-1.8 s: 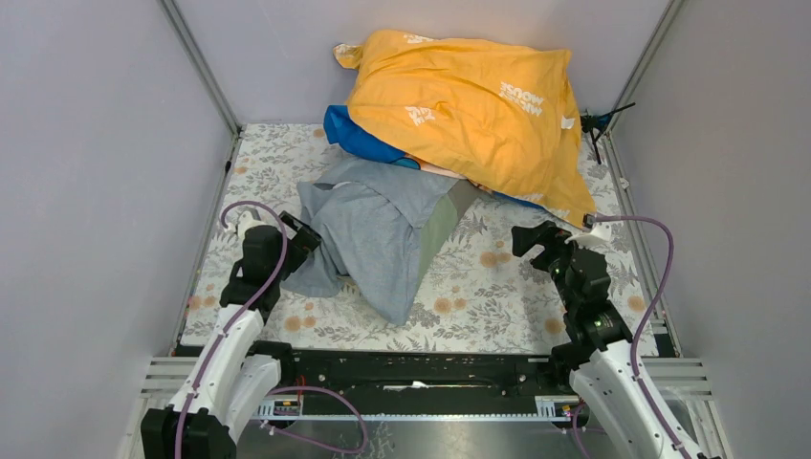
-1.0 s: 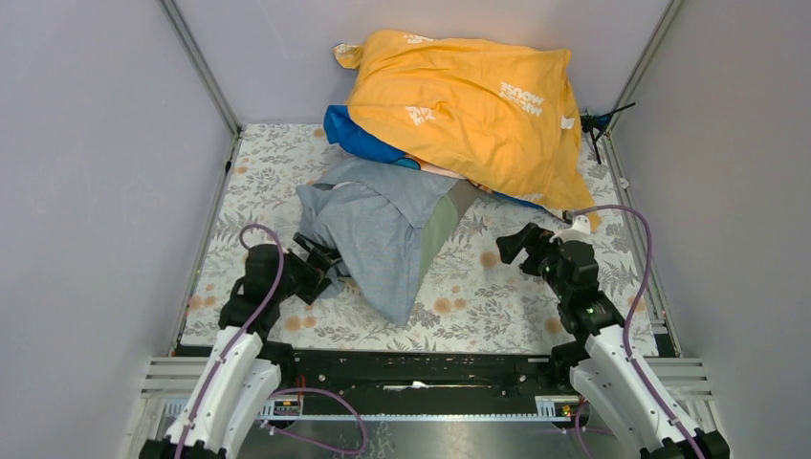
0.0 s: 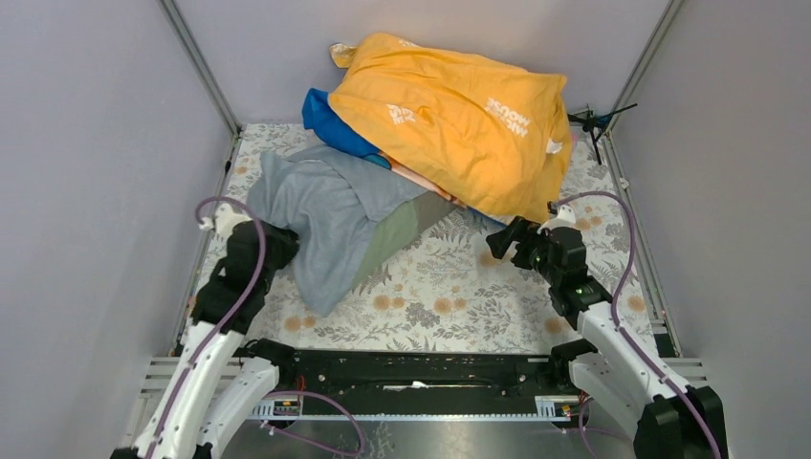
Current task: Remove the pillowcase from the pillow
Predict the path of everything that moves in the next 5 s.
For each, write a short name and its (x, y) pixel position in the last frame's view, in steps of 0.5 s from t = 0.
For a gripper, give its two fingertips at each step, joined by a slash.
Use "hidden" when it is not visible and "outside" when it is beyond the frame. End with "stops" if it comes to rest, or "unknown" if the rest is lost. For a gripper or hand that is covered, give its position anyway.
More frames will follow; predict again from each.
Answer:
blue-grey and green pillowcase: (342, 219) (316, 220) (309, 221) (298, 225) (239, 251) (240, 232) (247, 218) (243, 218) (250, 219) (315, 197) (405, 206)
orange Mickey Mouse pillow: (447, 123) (423, 163) (411, 167) (409, 162) (416, 151) (429, 174) (436, 189) stops
small black tripod: (594, 124) (587, 153) (584, 155) (583, 148) stops
robot's left gripper: (293, 233)/(294, 232) (245, 225)/(246, 223) (249, 224)/(250, 223) (245, 224)/(246, 223) (140, 232)/(141, 231) (183, 183)/(184, 182) (225, 162)/(226, 162) (216, 161)/(217, 161) (212, 162)/(213, 162) (198, 156)/(199, 155) (311, 189)/(312, 188)
robot's right gripper: (487, 237)/(515, 244) (474, 213)/(499, 224) (435, 193)/(467, 186) (425, 192)/(458, 183) (465, 92)/(498, 96) (468, 92)/(504, 93) (426, 170)/(456, 160) (382, 271)/(396, 239) (347, 274)/(348, 271) (434, 195)/(436, 194) (490, 174)/(503, 171)

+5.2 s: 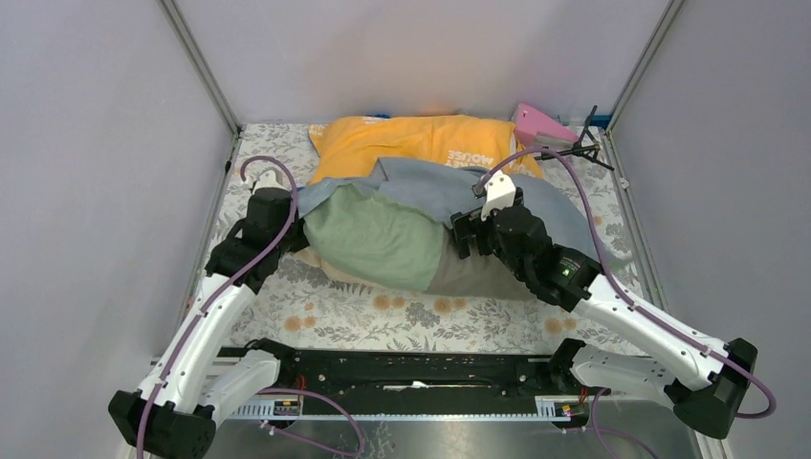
blue-grey and green pillowcase: (441, 232) (437, 240) (425, 276) (429, 274) (430, 258) (426, 214) (431, 238) stops
white pillow: hidden hidden (428, 269) (429, 268) (430, 252) (425, 208) (428, 232) stops
robot's left gripper: (318, 228)/(319, 227) (303, 248)/(329, 236) (233, 240)/(267, 213) (313, 264)/(343, 250) (351, 241)/(352, 240) (337, 189)/(339, 188) (326, 246)/(344, 237) (305, 235)/(330, 221) (321, 203)/(343, 192) (344, 193)/(358, 187) (332, 249)/(334, 247)
robot's right gripper: (455, 228)/(493, 211) (433, 223)/(468, 204) (416, 267)/(445, 247) (420, 259)/(450, 243) (442, 222)/(442, 222) (448, 185)/(456, 182) (432, 230)/(465, 215) (393, 213)/(427, 194) (414, 213)/(414, 213) (422, 218)/(422, 218) (439, 213)/(439, 213)

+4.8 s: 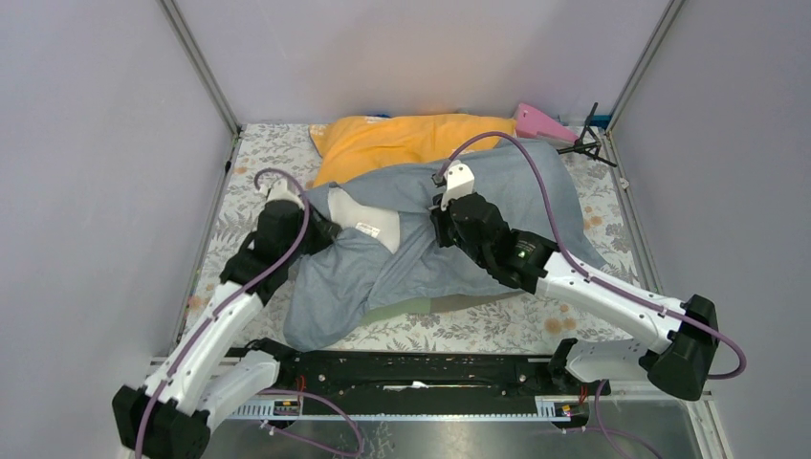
blue-grey and green pillowcase: (433, 240) (433, 240) (433, 240) (433, 240) (433, 240) (433, 240) (433, 240) (433, 240) (453, 236) (477, 233) (480, 234)
white pillow: (428, 235) (428, 235) (428, 235) (428, 235) (428, 235) (428, 235) (428, 235) (428, 235) (445, 231) (467, 228) (464, 232)
orange Mickey Mouse pillow: (426, 181) (426, 181) (426, 181) (426, 181) (426, 181) (426, 181) (426, 181) (426, 181) (431, 179) (440, 175) (441, 175)
small black tripod: (582, 147) (582, 147) (582, 147) (582, 147) (582, 147) (582, 147) (582, 147) (582, 147) (585, 141) (590, 129) (590, 128)
robot's left gripper: (335, 228)/(339, 226) (318, 257)/(324, 252) (322, 229)/(344, 219) (316, 241)/(337, 231) (294, 251)/(317, 233) (287, 255)/(313, 234) (299, 255)/(317, 242) (306, 251)/(307, 250) (321, 249)/(321, 248) (349, 258)/(349, 257) (347, 264)/(348, 264)
robot's right gripper: (433, 215)/(433, 215) (443, 215)/(443, 215) (439, 217)/(440, 217) (420, 219)/(443, 207) (390, 211)/(423, 191) (336, 224)/(367, 198) (336, 238)/(366, 215) (363, 233)/(373, 226) (410, 218)/(410, 218) (440, 218)/(440, 218) (402, 217)/(432, 200)

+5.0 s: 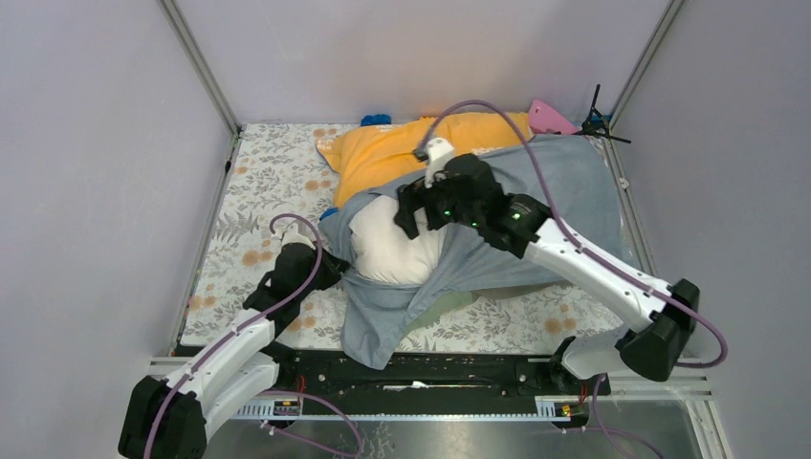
blue-grey and green pillowcase: (480, 235) (480, 235) (481, 235) (482, 236) (483, 237) (484, 237) (485, 234) (485, 232) (485, 232) (488, 231) (496, 229)
white pillow: (464, 232) (464, 234) (466, 235) (468, 236) (469, 237) (467, 234) (465, 224) (464, 217) stops
robot's left gripper: (347, 264)/(348, 263) (341, 263)/(343, 262) (340, 259)/(348, 255) (335, 243)/(352, 237) (341, 236)/(359, 232) (342, 233)/(345, 231) (343, 252)/(347, 250) (331, 243)/(346, 237) (337, 219)/(358, 216) (372, 246)/(382, 247) (403, 286)/(407, 288)
robot's right gripper: (395, 220)/(427, 200) (377, 244)/(403, 220) (399, 235)/(399, 235) (406, 239)/(406, 239) (413, 240)/(413, 240) (413, 241)/(413, 241) (422, 213)/(422, 213) (414, 198)/(415, 197) (412, 201)/(412, 201) (411, 197)/(411, 196) (412, 181)/(412, 181)

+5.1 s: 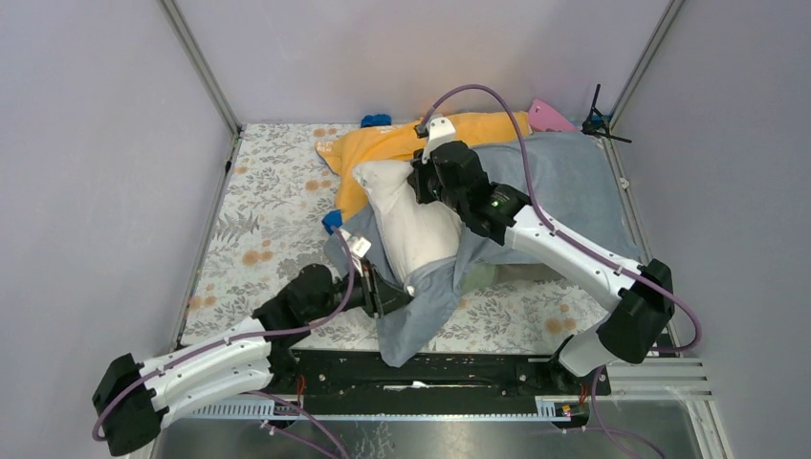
blue-grey and green pillowcase: (498, 228) (500, 225) (503, 225) (507, 228) (507, 229) (502, 232) (478, 237) (475, 239) stops
white pillow: (465, 216) (464, 211) (462, 210) (458, 218) (454, 221) (447, 224) (418, 225) (413, 225) (412, 226) (411, 221) (396, 219)
orange Mickey Mouse pillow: (441, 175) (441, 175) (441, 175) (441, 175) (441, 175) (439, 175) (430, 175) (428, 175) (428, 175) (428, 175) (421, 171)
robot's left gripper: (412, 297)/(415, 300) (423, 331)/(433, 345) (378, 265)/(406, 278) (372, 235)/(406, 237) (383, 240)/(383, 240) (375, 239)/(376, 239) (323, 235)/(324, 234) (322, 235)/(324, 234) (329, 236)/(330, 236) (320, 230)/(322, 229) (289, 221)/(291, 221)
robot's right gripper: (412, 176)/(412, 176) (414, 159)/(414, 159) (415, 161)/(415, 161) (410, 175)/(411, 175) (426, 198)/(460, 184) (438, 227)/(472, 215) (458, 213)/(497, 211) (461, 215)/(500, 210) (441, 218)/(478, 210) (451, 218)/(487, 211) (477, 205)/(501, 204)

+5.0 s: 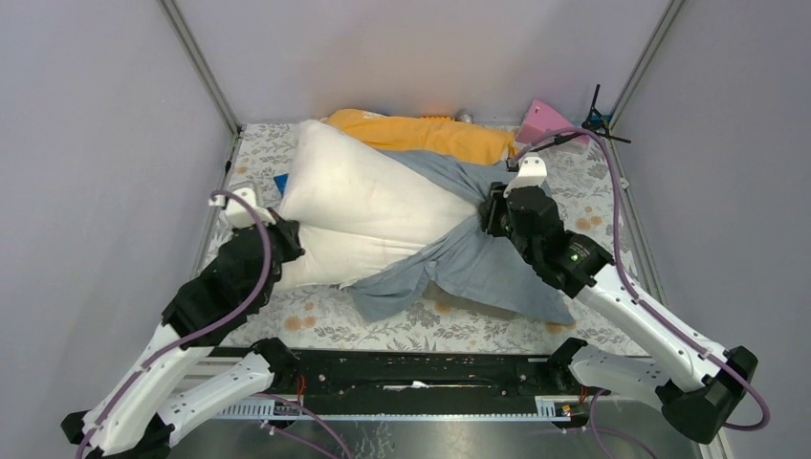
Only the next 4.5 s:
blue-grey and green pillowcase: (471, 240) (485, 243) (488, 245) (488, 247) (486, 250) (488, 252) (486, 253) (474, 258) (465, 254) (456, 249)
white pillow: (395, 219) (409, 221) (412, 229) (412, 236) (409, 239) (405, 245) (401, 246) (387, 245) (383, 240) (380, 238)
orange Mickey Mouse pillow: (421, 171) (427, 176) (428, 179) (428, 181) stops
robot's left gripper: (293, 222)/(295, 221) (302, 228)/(336, 226) (320, 211)/(360, 207) (364, 211)/(404, 216) (371, 223)/(371, 223) (366, 232)/(367, 232) (354, 235)/(354, 235) (317, 244)/(318, 243) (322, 229)/(323, 229) (333, 224)/(333, 223)
robot's right gripper: (482, 205)/(495, 204) (489, 207)/(489, 207) (477, 217)/(477, 217) (476, 219)/(476, 219) (447, 208)/(476, 201) (384, 198)/(412, 180) (430, 182)/(434, 180) (479, 173)/(480, 173) (460, 156)/(484, 152) (460, 189)/(497, 184)

